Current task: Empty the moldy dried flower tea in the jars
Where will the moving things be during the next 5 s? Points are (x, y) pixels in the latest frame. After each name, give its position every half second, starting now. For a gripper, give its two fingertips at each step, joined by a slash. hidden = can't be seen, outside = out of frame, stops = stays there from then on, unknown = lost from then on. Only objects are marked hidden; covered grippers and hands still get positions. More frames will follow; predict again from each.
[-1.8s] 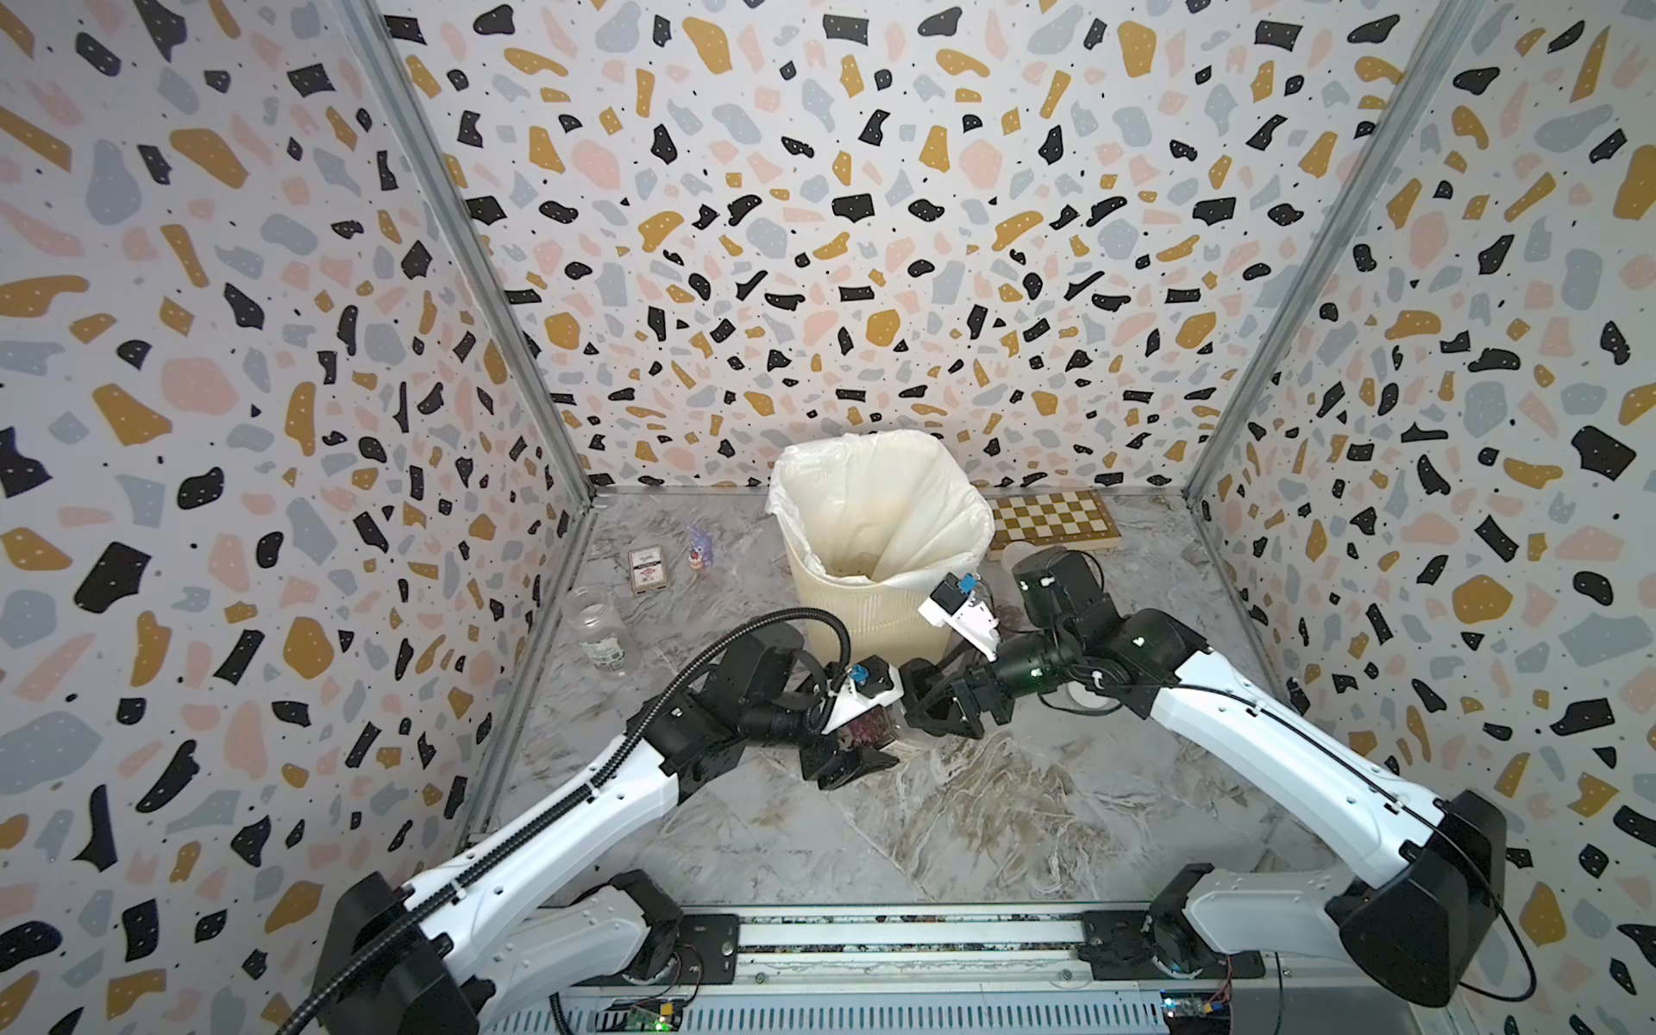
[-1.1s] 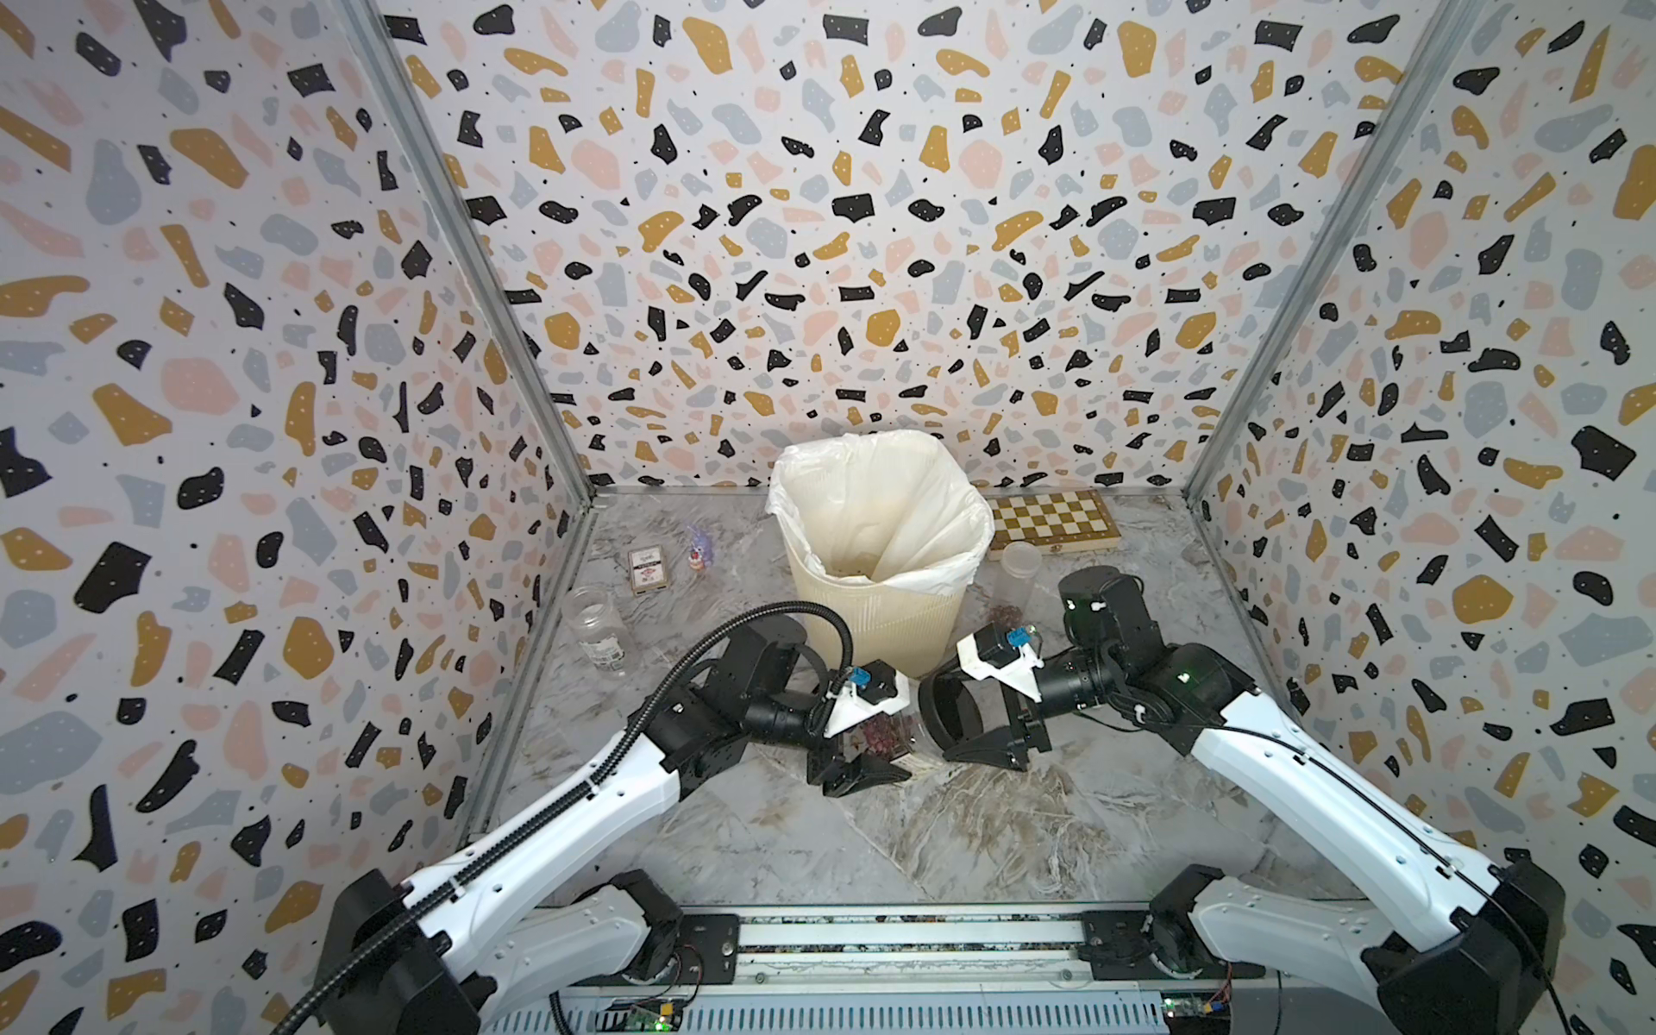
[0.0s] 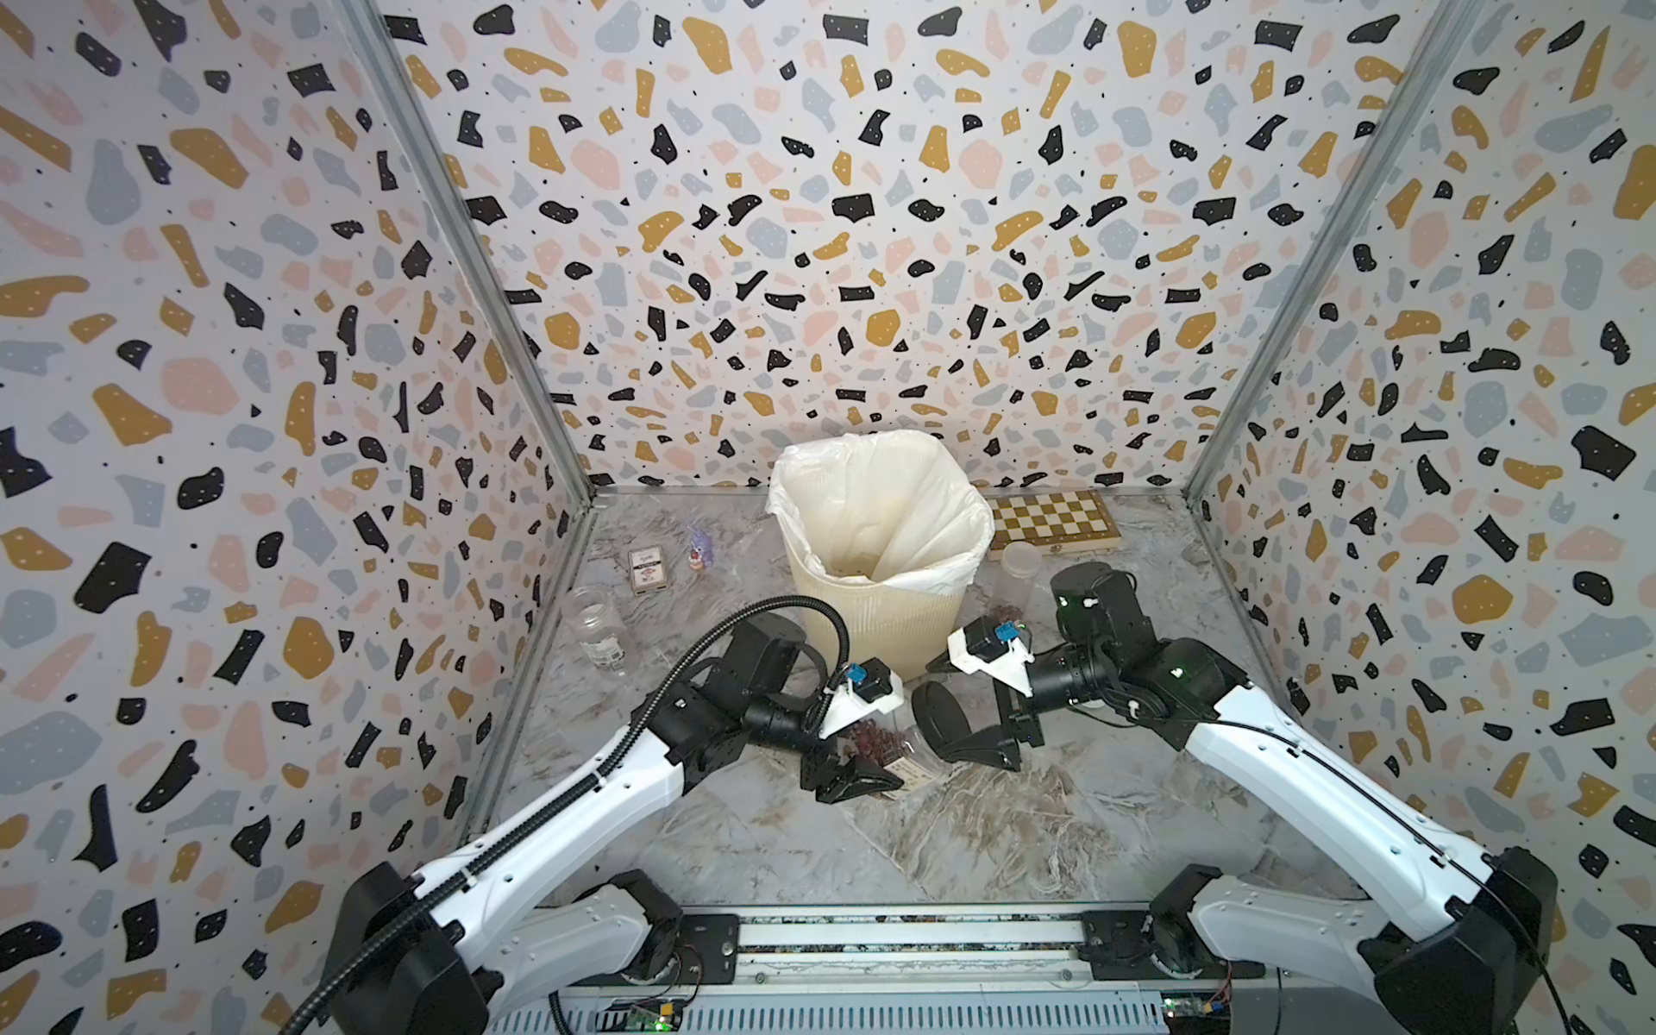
black round jar lid: (942, 717) (934, 706) (926, 688) (924, 689) (924, 690) (930, 700) (936, 709) (936, 712) (934, 712) (926, 699) (922, 698)
left gripper: (906, 781)/(887, 712) (903, 766)/(882, 704) (897, 748)/(877, 694) (896, 751)/(875, 697) (897, 756)/(875, 700) (901, 769)/(879, 706) (903, 775)/(882, 709) (901, 774)/(881, 709) (898, 774)/(878, 709) (894, 761)/(871, 703) (889, 760)/(867, 701)
right gripper: (942, 753)/(926, 665) (924, 717)/(924, 637) (912, 687)/(944, 662) (908, 694)/(940, 662) (908, 712)/(928, 662) (925, 738)/(928, 666) (940, 753)/(933, 668) (939, 742)/(928, 655) (935, 719)/(918, 635) (924, 679)/(935, 656) (909, 685)/(937, 671)

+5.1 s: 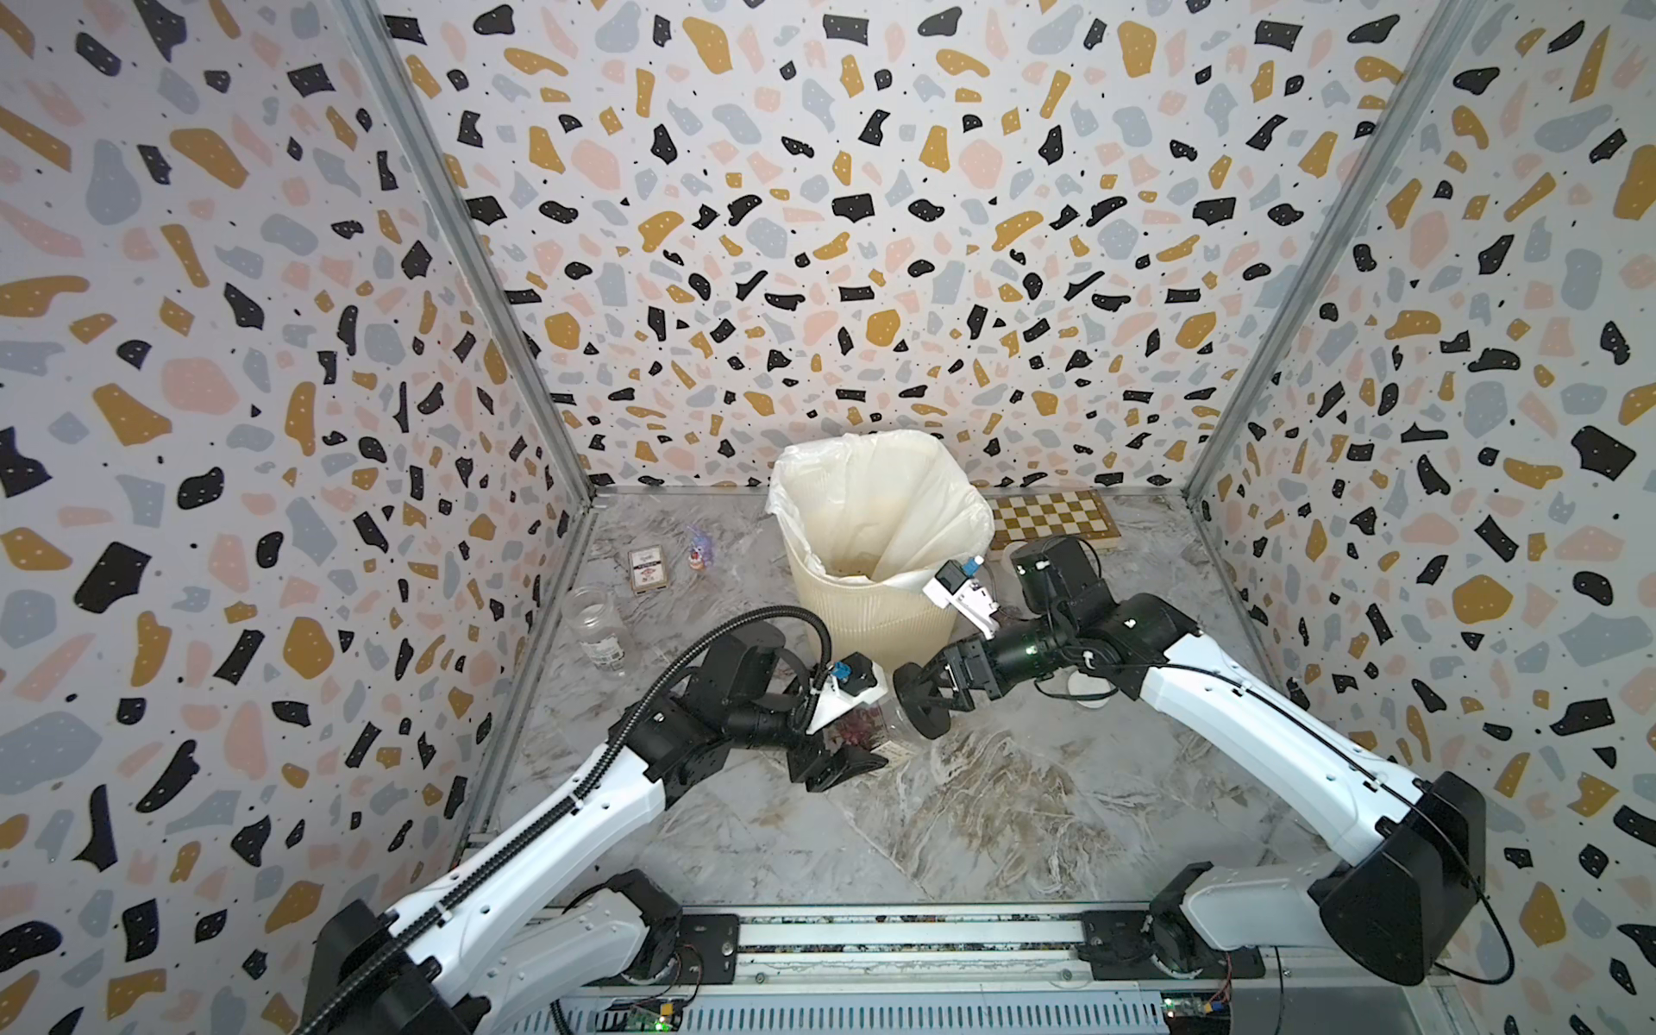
clear labeled jar of dried flower tea: (875, 719) (875, 719) (879, 727) (885, 730) (885, 730) (880, 717) (873, 710) (871, 703) (875, 696) (913, 671) (950, 634)
black round jar lid: (921, 699) (919, 696) (923, 704) (931, 706) (970, 662) (1043, 660) (1048, 710) (1051, 741) stops
left gripper: (887, 761)/(867, 701) (887, 761)/(867, 701) (889, 772)/(868, 707) (890, 774)/(869, 709) (887, 771)/(869, 709) (882, 753)/(864, 699) (879, 751)/(859, 695) (880, 745)/(859, 690) (887, 732)/(864, 681) (926, 700)/(894, 655) (952, 660)/(926, 624)
right gripper: (906, 688)/(937, 673) (900, 706)/(926, 668) (916, 733)/(925, 669) (929, 748)/(926, 665) (957, 701)/(968, 621) (1019, 665)/(1053, 639) (1024, 717)/(1064, 699) (1024, 718)/(1063, 707) (1017, 644)/(1043, 637) (1008, 701)/(999, 646) (986, 675)/(996, 595)

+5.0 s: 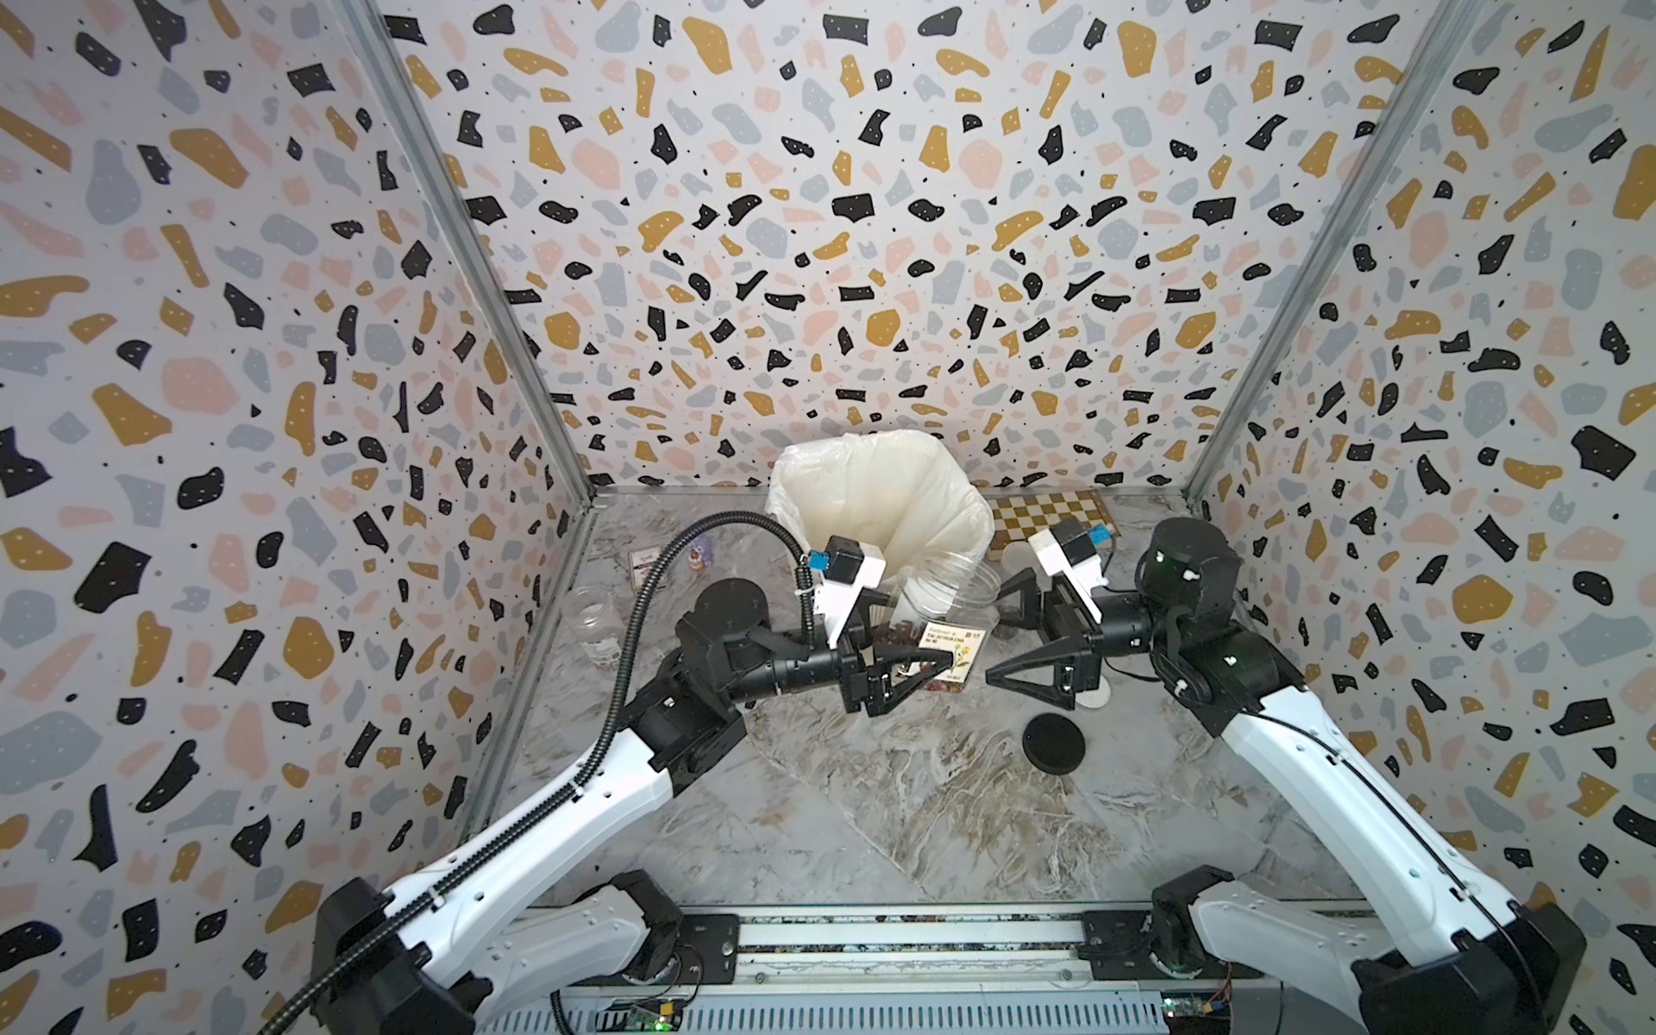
clear labeled jar of dried flower tea: (950, 634) (955, 595) (952, 587) (944, 586) (943, 584) (940, 582) (949, 563) (950, 496) (916, 489) (895, 491) (886, 492)
left gripper: (952, 660)/(926, 624) (965, 629)/(931, 587) (965, 624)/(929, 582) (960, 625)/(921, 584) (958, 621)/(919, 581) (957, 618)/(919, 580) (924, 606)/(888, 558) (864, 494)/(810, 472) (868, 458)/(847, 447) (862, 475)/(854, 461) (854, 487)/(851, 475)
right gripper: (986, 675)/(996, 595) (950, 624)/(978, 554) (950, 613)/(973, 541) (949, 608)/(968, 534) (948, 593)/(961, 528) (945, 585)/(956, 525) (949, 561)/(967, 516) (938, 500)/(972, 463) (883, 521)/(933, 467) (864, 532)/(905, 465) (858, 534)/(895, 462)

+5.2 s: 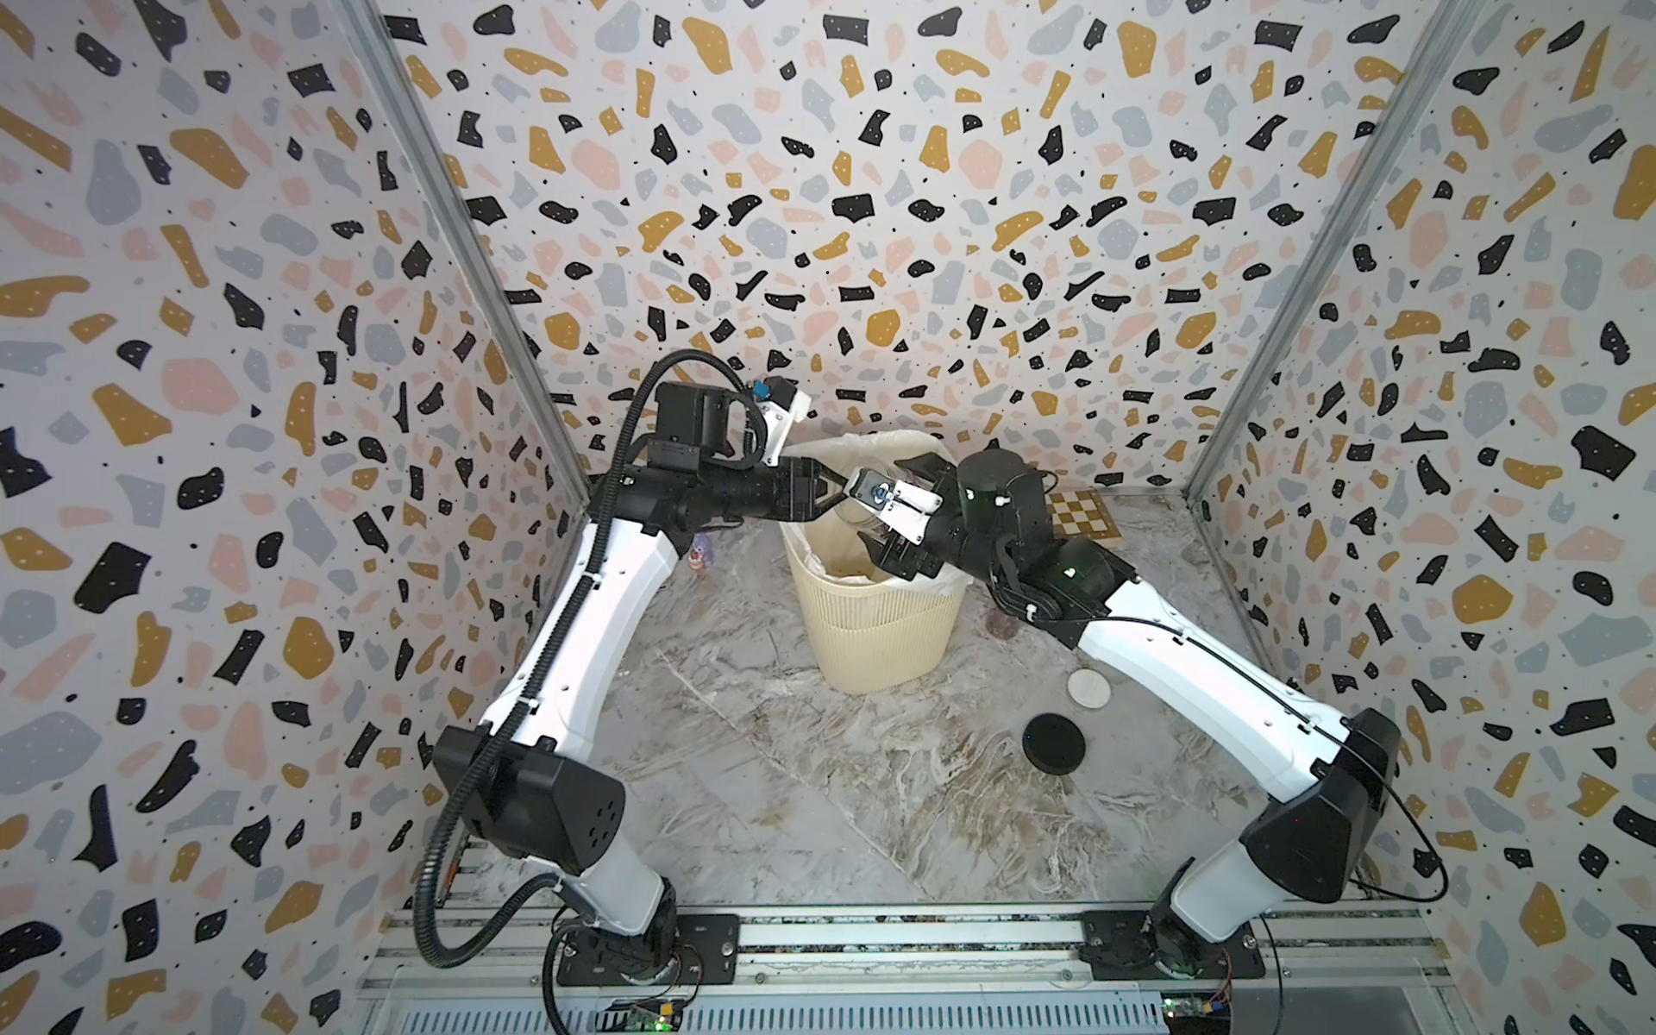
clear labeled jar of dried flower tea: (885, 492) (881, 494) (881, 481) (891, 444) (910, 419) (916, 419) (915, 434) (925, 457) (931, 467) (934, 471) (947, 460)
left gripper: (851, 489)/(849, 479) (847, 489)/(845, 479) (844, 475)/(841, 465) (848, 437)/(846, 428) (866, 414)/(862, 404) (872, 416)/(867, 406) (871, 433)/(867, 421) (880, 454)/(876, 441) (885, 461)/(880, 448) (883, 462)/(872, 449) (874, 457)/(833, 446)
right gripper: (856, 533)/(895, 461) (855, 537)/(893, 462) (880, 516)/(913, 445) (946, 457)/(967, 417) (971, 444)/(980, 416) (951, 472)/(957, 417) (938, 475)/(951, 410) (929, 487)/(937, 412) (935, 495)/(931, 409) (940, 492)/(932, 410) (959, 468)/(947, 405)

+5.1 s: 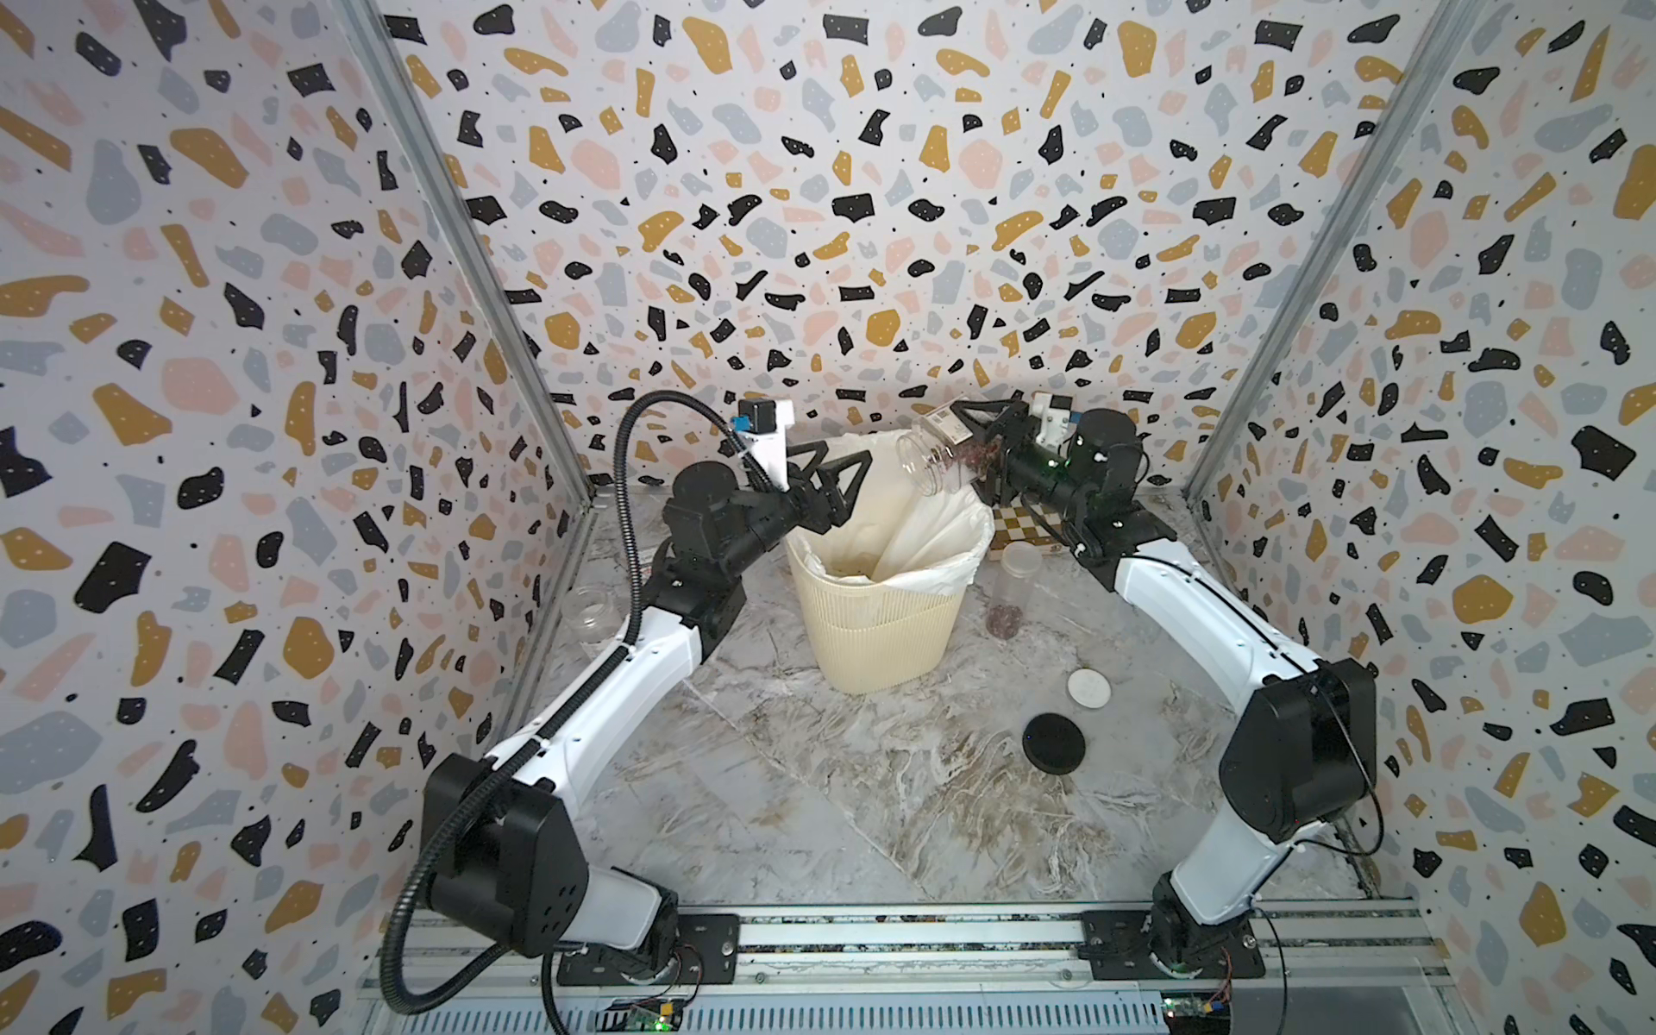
clear labeled jar of dried flower tea: (950, 458) (941, 451) (914, 449) (897, 462) (891, 454) (896, 458) (903, 464) (908, 467) (906, 462) stops
left gripper: (872, 455)/(825, 445) (823, 464)/(808, 462) (804, 490)/(788, 487) (799, 494)/(784, 492) (797, 494)/(784, 492) (797, 497)/(784, 493) (797, 500)/(784, 495) (798, 502)/(785, 497) (802, 502)/(788, 497) (806, 502)/(791, 497) (842, 483)/(821, 480)
right gripper: (963, 463)/(950, 404) (944, 460)/(925, 407) (893, 463)/(886, 426) (850, 451)/(910, 453) (845, 442)/(909, 442) (850, 449)/(912, 432) (858, 461)/(917, 422) (866, 467)/(921, 415) (873, 449)/(920, 420) (880, 431)/(919, 425) (893, 417)/(923, 432)

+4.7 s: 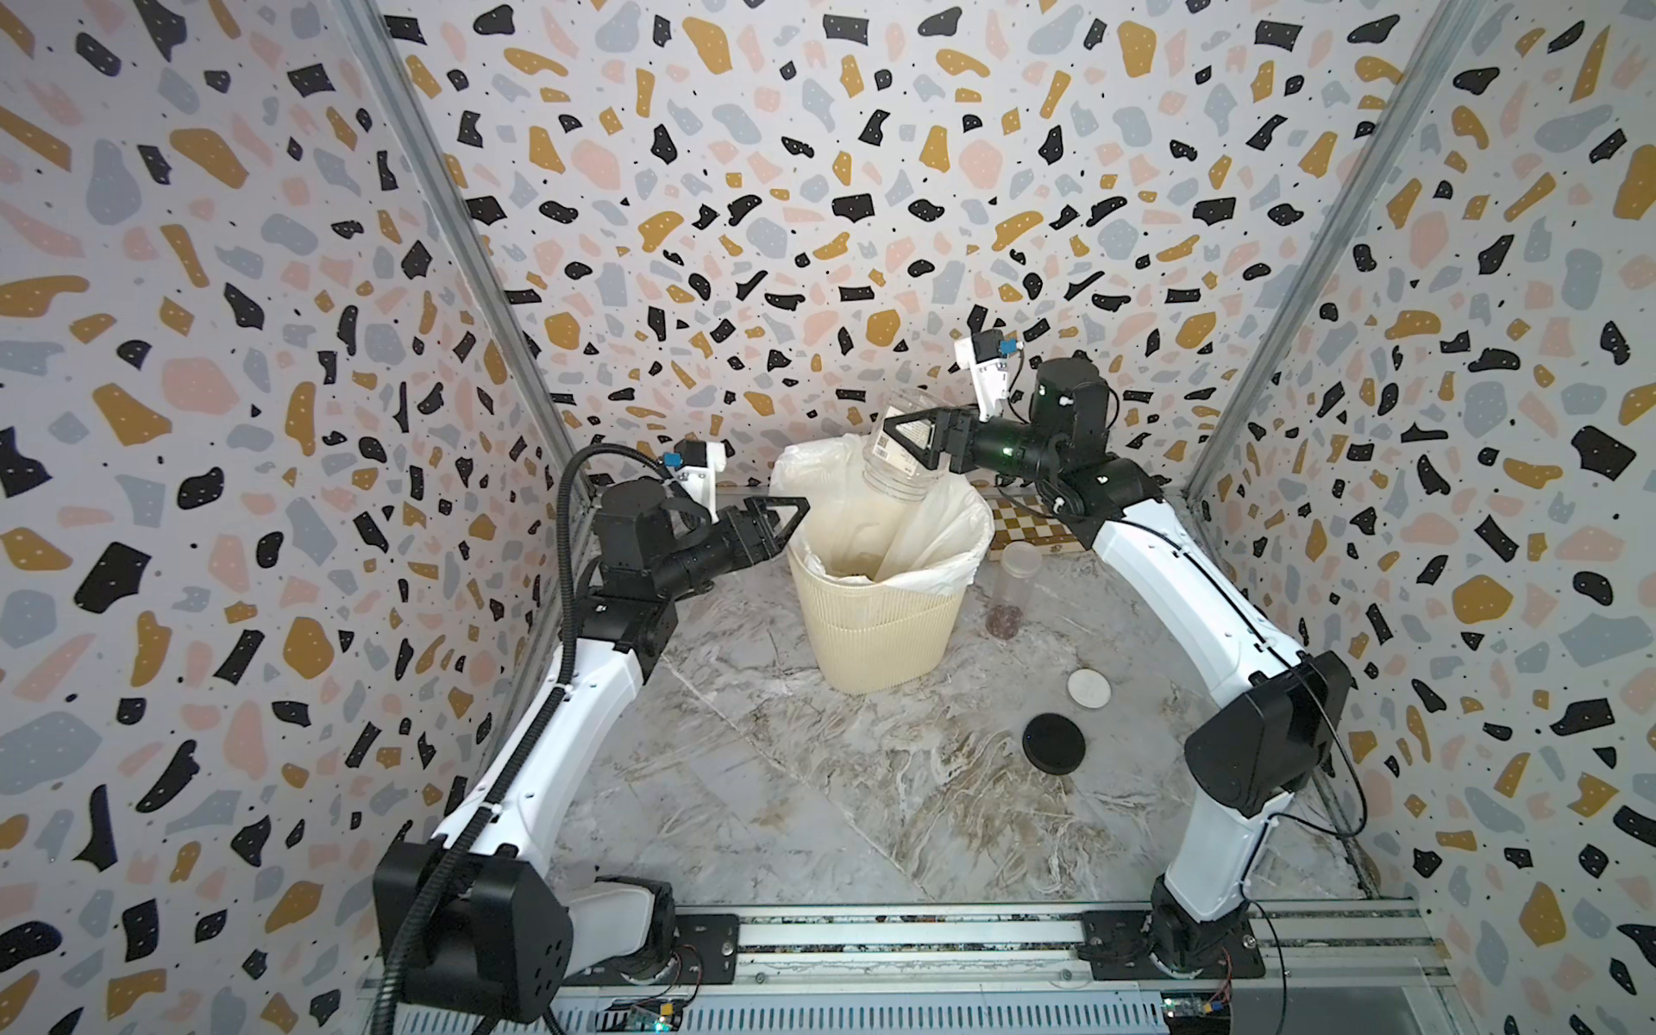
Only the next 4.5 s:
clear labeled jar of dried flower tea: (903, 455) (906, 450) (916, 440) (916, 435) (915, 434) (914, 433) (881, 418) (773, 444) (716, 530) (715, 579)
left gripper: (807, 502)/(792, 497) (864, 471)/(841, 468) (895, 458)/(880, 453) (893, 448)/(882, 440) (890, 446)/(880, 438) (887, 444)/(878, 436) (855, 426)/(847, 418) (757, 445)/(749, 435) (713, 523)/(704, 512) (716, 568)/(704, 559)
right gripper: (882, 424)/(919, 427) (900, 411)/(926, 435) (906, 401)/(934, 430) (908, 393)/(934, 424) (939, 388)/(962, 413) (970, 383)/(990, 402) (995, 389)/(1013, 401) (1008, 409)/(1026, 414) (1015, 423)/(1033, 425) (1022, 432)/(1038, 437)

